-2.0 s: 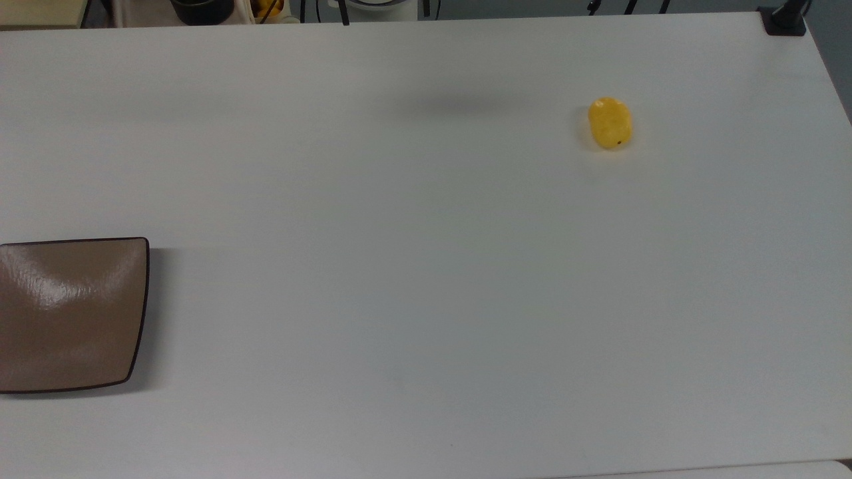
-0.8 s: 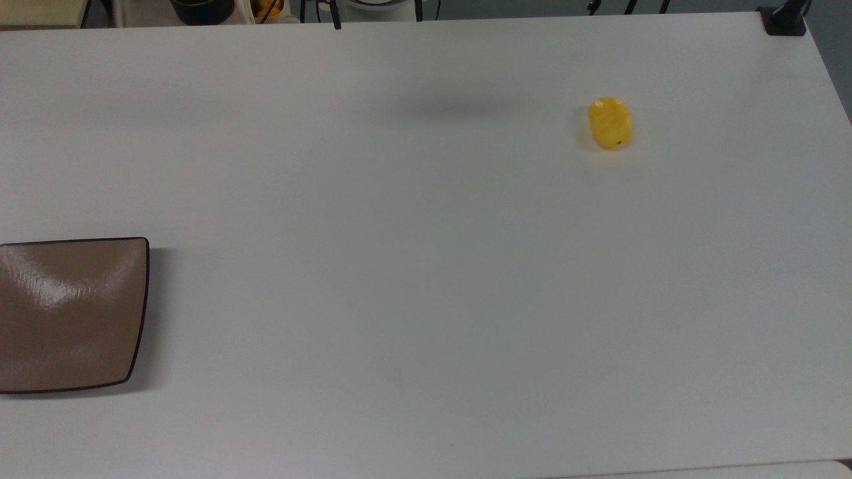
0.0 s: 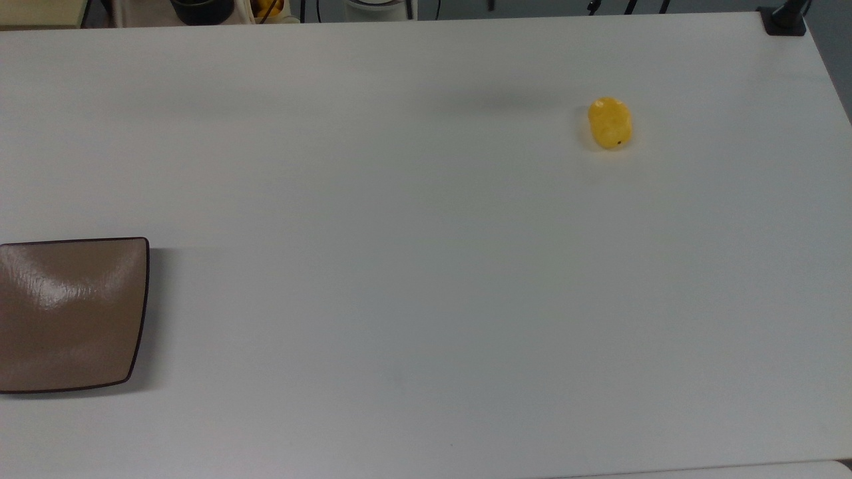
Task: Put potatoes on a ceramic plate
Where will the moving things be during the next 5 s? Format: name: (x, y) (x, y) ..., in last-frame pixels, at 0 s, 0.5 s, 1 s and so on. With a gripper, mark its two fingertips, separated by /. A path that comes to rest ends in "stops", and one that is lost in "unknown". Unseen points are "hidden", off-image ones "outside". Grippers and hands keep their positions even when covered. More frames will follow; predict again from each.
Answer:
yellow potato: (610, 122) (610, 122) (610, 122) (610, 122) (610, 122) (610, 122) (610, 122) (612, 125) (613, 114) (580, 67) (512, 15)
gripper: (418, 13)/(491, 6) outside (596, 8)/outside (616, 55)/(675, 46) (609, 92)/(664, 85) (594, 111)/(646, 105) (587, 122)/(637, 117) (593, 130)/(625, 126) (597, 127)/(630, 124) (561, 76)/(602, 75) (483, 17)/(528, 15)

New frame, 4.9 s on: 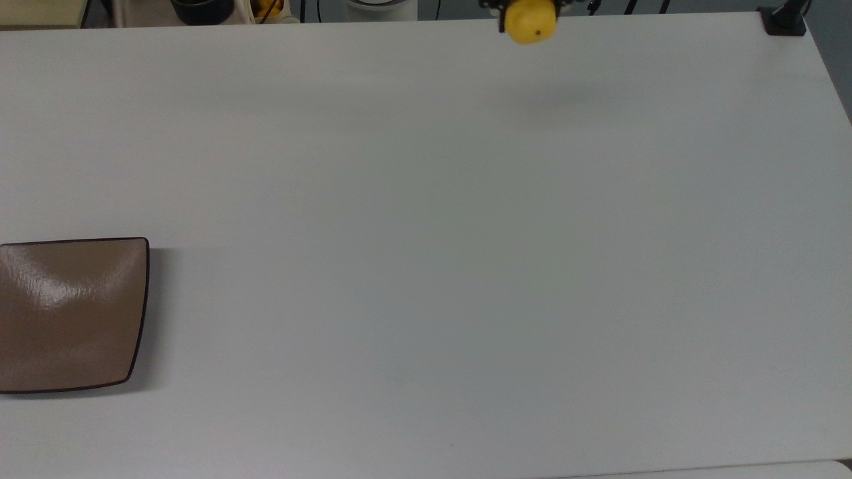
yellow potato: (530, 16) (451, 13) (356, 12) (234, 78) (128, 155) (77, 228) (73, 274) (73, 298) (74, 307) (69, 311) (69, 312)
gripper: (504, 28)/(548, 26) (420, 21)/(466, 17) (333, 27)/(380, 21) (212, 93)/(261, 90) (107, 174)/(160, 178) (47, 241)/(97, 249) (52, 284)/(98, 292) (48, 292)/(95, 301) (28, 282)/(99, 296) outside/(70, 249) (67, 118)/(146, 125)

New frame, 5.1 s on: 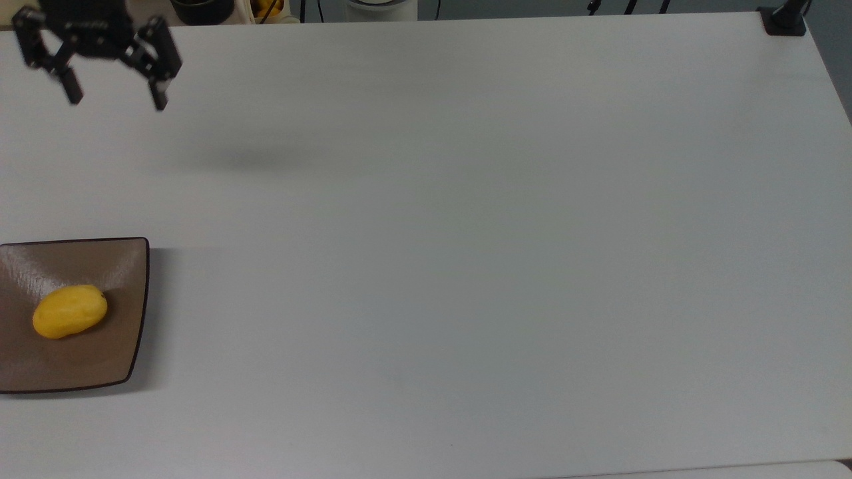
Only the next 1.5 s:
gripper: (81, 101)/(160, 107) (178, 5)/(257, 9) outside (311, 1)/outside

